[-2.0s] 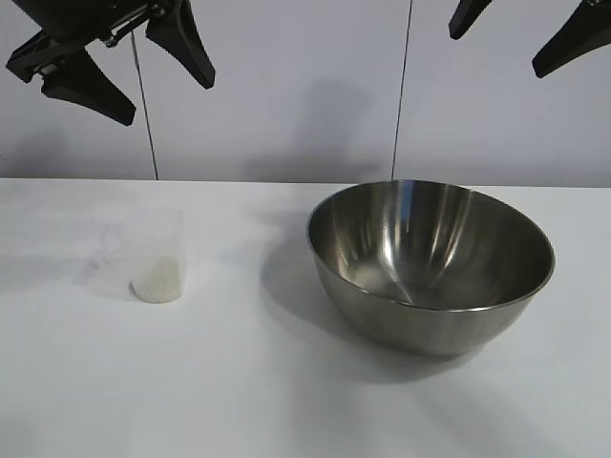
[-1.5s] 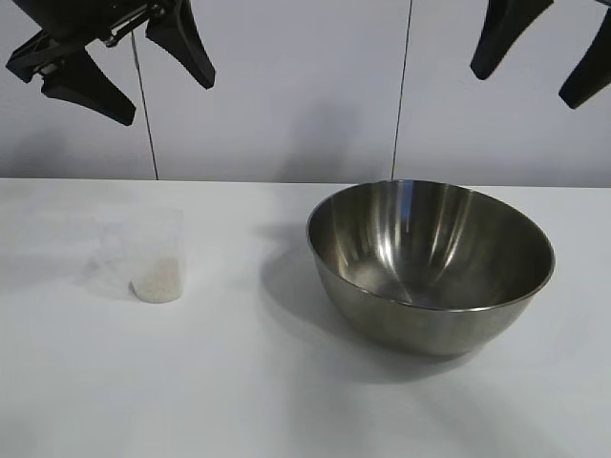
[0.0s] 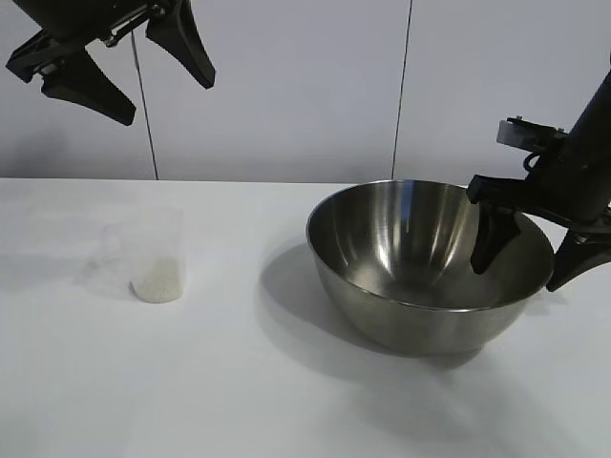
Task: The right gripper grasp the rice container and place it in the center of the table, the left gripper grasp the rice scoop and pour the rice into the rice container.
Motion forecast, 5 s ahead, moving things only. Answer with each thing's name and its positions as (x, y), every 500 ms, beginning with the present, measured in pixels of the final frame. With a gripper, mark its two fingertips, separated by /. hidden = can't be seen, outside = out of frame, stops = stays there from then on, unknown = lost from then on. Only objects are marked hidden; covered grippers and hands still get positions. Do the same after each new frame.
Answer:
stainless steel bowl: (431, 266) (420, 240) (395, 222) (316, 247) (311, 274) (323, 272) stops
robot's left gripper: (146, 119)/(197, 96) (146, 119)/(197, 96) (146, 119)/(197, 96) (146, 119)/(197, 96) (146, 119)/(197, 96) (146, 118)/(197, 96) (146, 118)/(197, 96) (146, 116)/(197, 94) (123, 118)/(173, 100) outside/(56, 13) outside/(39, 177)
robot's right gripper: (503, 285)/(524, 290) (487, 272)/(489, 273) (442, 246)/(443, 247) (404, 293)/(405, 293) (389, 287)/(419, 297) (464, 219)/(504, 231) (489, 105)/(531, 121) (490, 106)/(532, 122) (489, 102)/(530, 117) stops

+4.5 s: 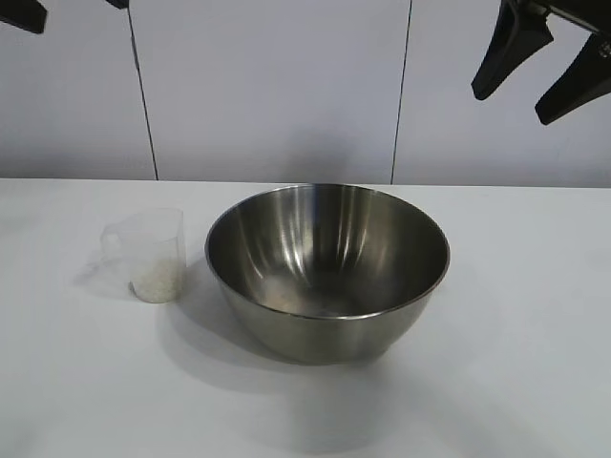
clear plastic measuring cup: (150, 254) (150, 254) (150, 254) (150, 254) (150, 254) (155, 253) (162, 252) (168, 251) (157, 245) (166, 224) (200, 181)
white rice: (158, 281) (158, 281) (158, 281) (158, 281) (158, 281) (162, 279) (168, 278) (172, 277) (163, 271) (171, 251) (202, 211)
robot's left gripper: (5, 27)/(61, 14) outside/(36, 172) (47, 251)/(101, 260) (45, 299)/(99, 305) (62, 282)/(113, 287) (86, 270)/(134, 273) (96, 257)/(138, 259) (104, 247)/(140, 248) (124, 244)/(125, 244) (123, 188)/(124, 188) (150, 109)/(151, 109)
robot's right gripper: (490, 102)/(531, 117) (489, 102)/(531, 116) (489, 99)/(530, 114) (488, 99)/(529, 113) (488, 97)/(529, 112) (489, 97)/(530, 112) (489, 97)/(530, 112) (488, 97)/(529, 111) (488, 94)/(529, 109) stops

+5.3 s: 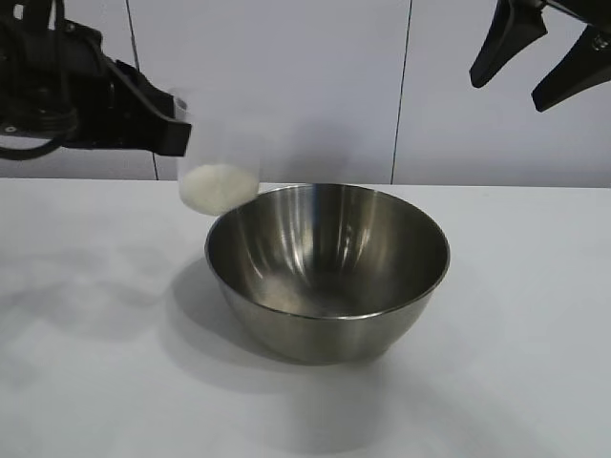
clear plastic measuring cup: (219, 157) (296, 171) (277, 175) (267, 178) (276, 180) (280, 177) (261, 168) (204, 138) (143, 81) (128, 108) (126, 232)
white rice: (219, 189) (287, 200) (269, 190) (266, 206) (289, 256) (320, 297) stops
robot's left gripper: (221, 133)/(222, 134) (286, 145)/(286, 146) (276, 129)/(276, 130) (301, 130)/(300, 131) (322, 132)/(321, 132) (319, 134)/(318, 135) (264, 108)/(264, 109) (151, 73)/(151, 74) (89, 55)/(90, 55) (95, 120)/(95, 121) (115, 230)/(116, 231)

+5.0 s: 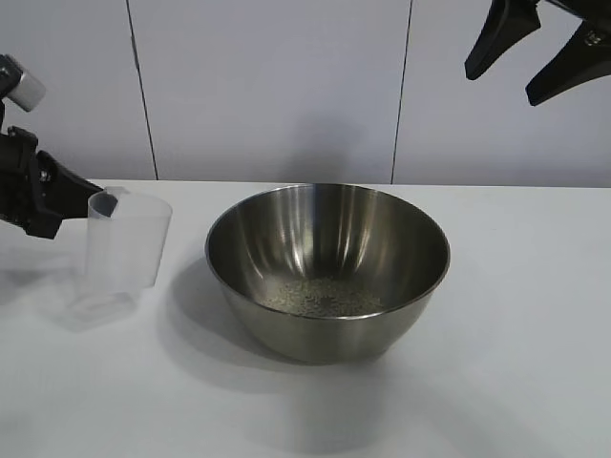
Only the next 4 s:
clear plastic measuring cup: (126, 241) (129, 261) (122, 263) (121, 270) stops
robot's left gripper: (116, 229)/(117, 229) (115, 247)/(115, 247) (103, 246)/(109, 255) (66, 253)/(79, 267) (64, 155)/(84, 143) (174, 65)/(195, 54) (198, 61)/(238, 50) (197, 108)/(238, 96) (197, 124)/(238, 112)

